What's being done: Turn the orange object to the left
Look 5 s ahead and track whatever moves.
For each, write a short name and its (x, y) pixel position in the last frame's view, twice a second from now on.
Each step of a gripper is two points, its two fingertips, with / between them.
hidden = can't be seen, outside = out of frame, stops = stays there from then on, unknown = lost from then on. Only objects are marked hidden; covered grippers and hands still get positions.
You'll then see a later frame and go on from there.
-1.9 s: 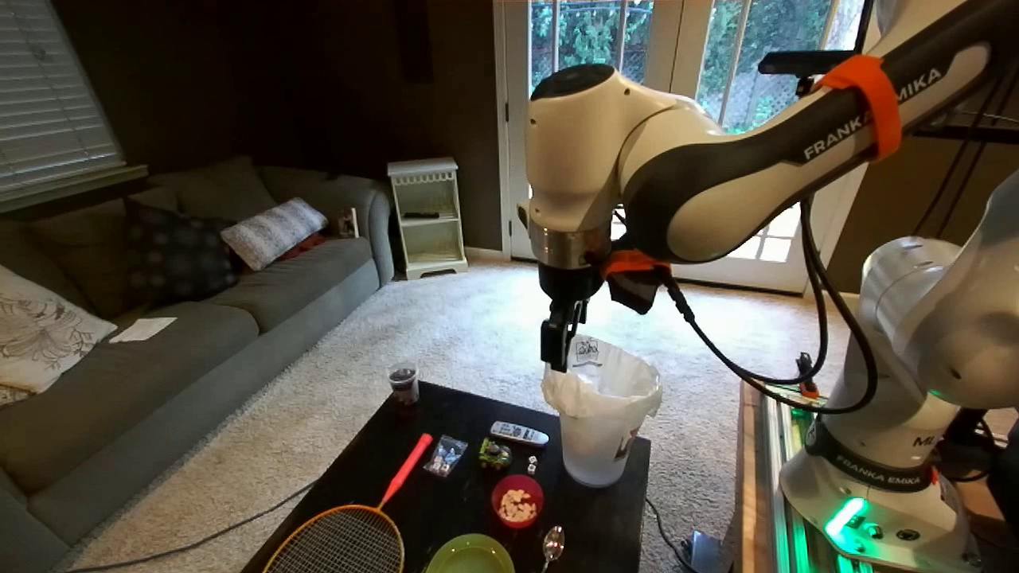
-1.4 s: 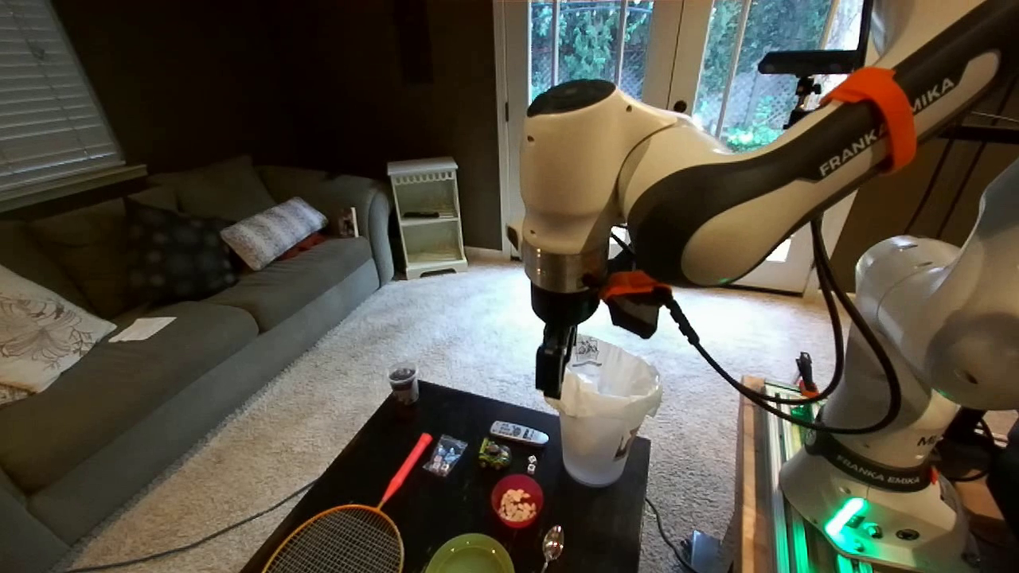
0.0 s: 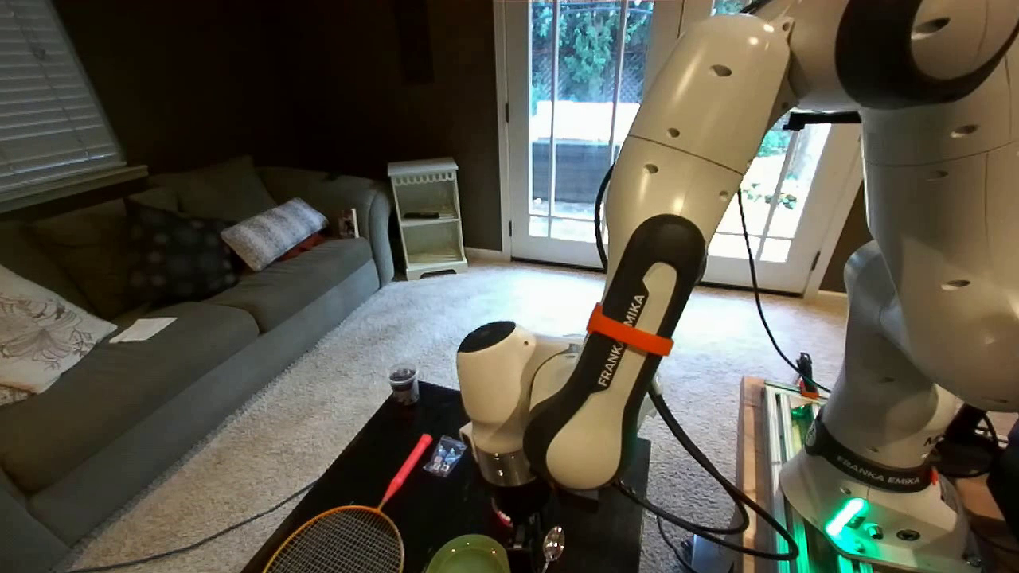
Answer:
gripper: (539, 529)/outside (538, 528)/outside (538, 528)/outside (538, 528)/outside (538, 528)/outside (538, 528)/outside (538, 528)/outside (559, 556)/outside (571, 567)/outside outside outside

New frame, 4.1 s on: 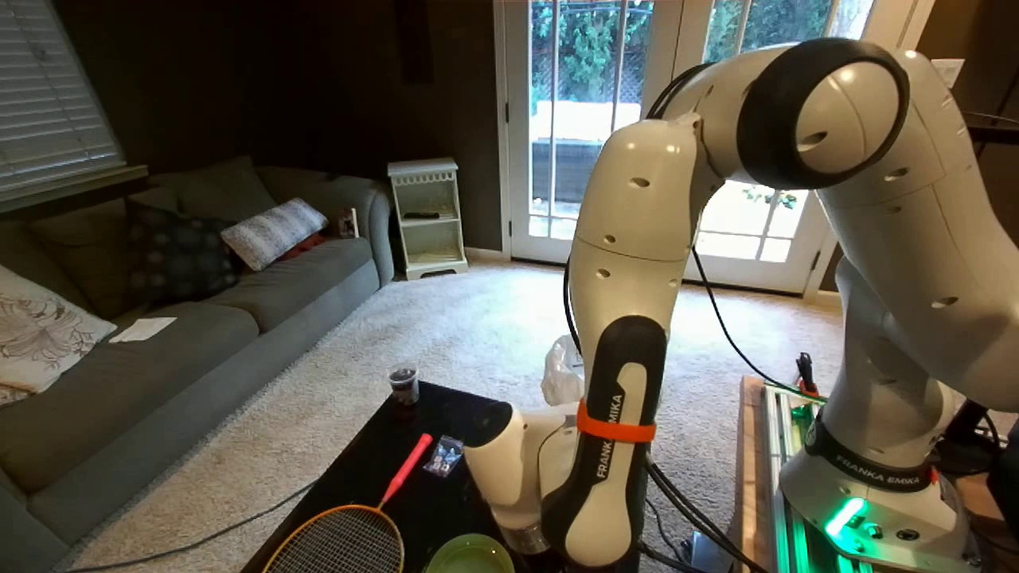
gripper: (572, 567)/outside outside outside outside outside outside outside outside outside outside outside

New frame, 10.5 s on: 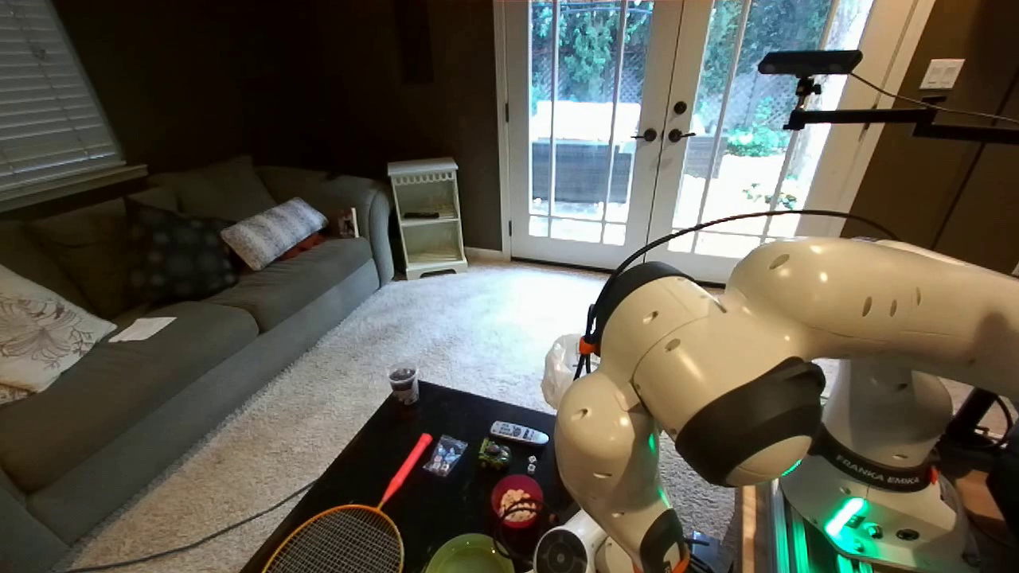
gripper: outside outside outside outside outside outside (560, 560)/outside (568, 548)/outside (582, 569)/outside outside (585, 549)/outside

